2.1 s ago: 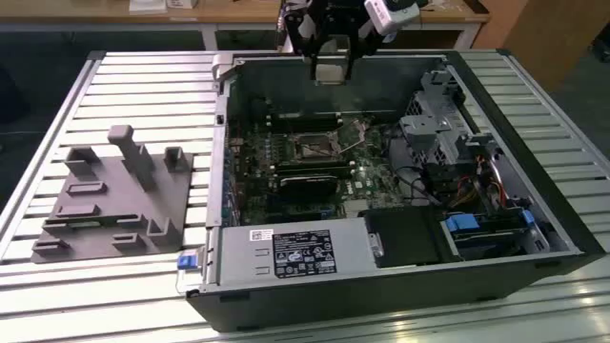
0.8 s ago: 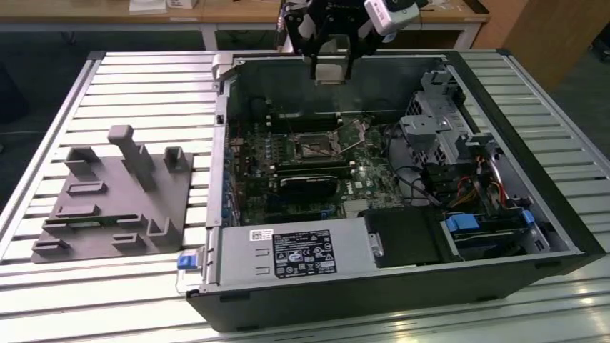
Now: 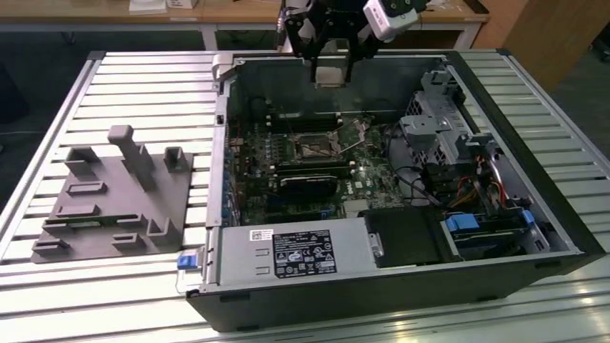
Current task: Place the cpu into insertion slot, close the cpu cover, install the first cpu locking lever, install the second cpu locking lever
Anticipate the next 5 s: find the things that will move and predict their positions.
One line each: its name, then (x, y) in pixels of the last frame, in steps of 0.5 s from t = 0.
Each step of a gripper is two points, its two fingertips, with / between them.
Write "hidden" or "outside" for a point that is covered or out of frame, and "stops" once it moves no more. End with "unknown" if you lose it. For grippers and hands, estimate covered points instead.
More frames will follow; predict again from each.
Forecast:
square silver CPU: (329, 76) (329, 80) (329, 84) (329, 89) (328, 92) (328, 96) (328, 99) (327, 103) (327, 107) (326, 111) (326, 114)
gripper: (343, 87)/(315, 87) (343, 90)/(315, 90) (343, 94)/(315, 94) (342, 97)/(315, 98) (342, 101)/(315, 102) (342, 104)/(315, 105) (341, 107)/(315, 108) (341, 110)/(315, 111) (340, 114)/(314, 115) (340, 118)/(314, 119) (339, 121)/(314, 122)

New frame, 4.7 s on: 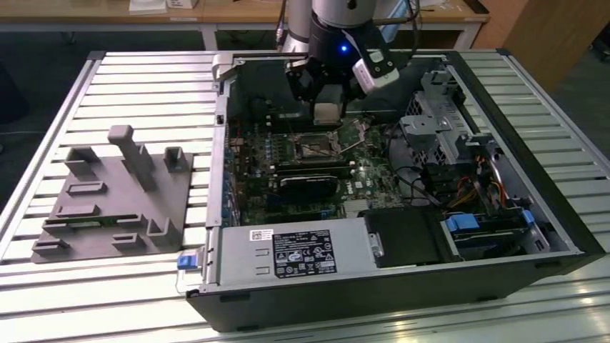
square silver CPU: (326, 112) (326, 115) (325, 118) (325, 121) (324, 124) (323, 127) (322, 131) (320, 133) stops
gripper: (339, 119)/(314, 120) (338, 123)/(314, 124) (337, 125)/(313, 126) (337, 128)/(313, 129) (336, 130)/(312, 132) (335, 134)/(312, 135) (334, 136)/(311, 137) (331, 138)/(309, 139) stops

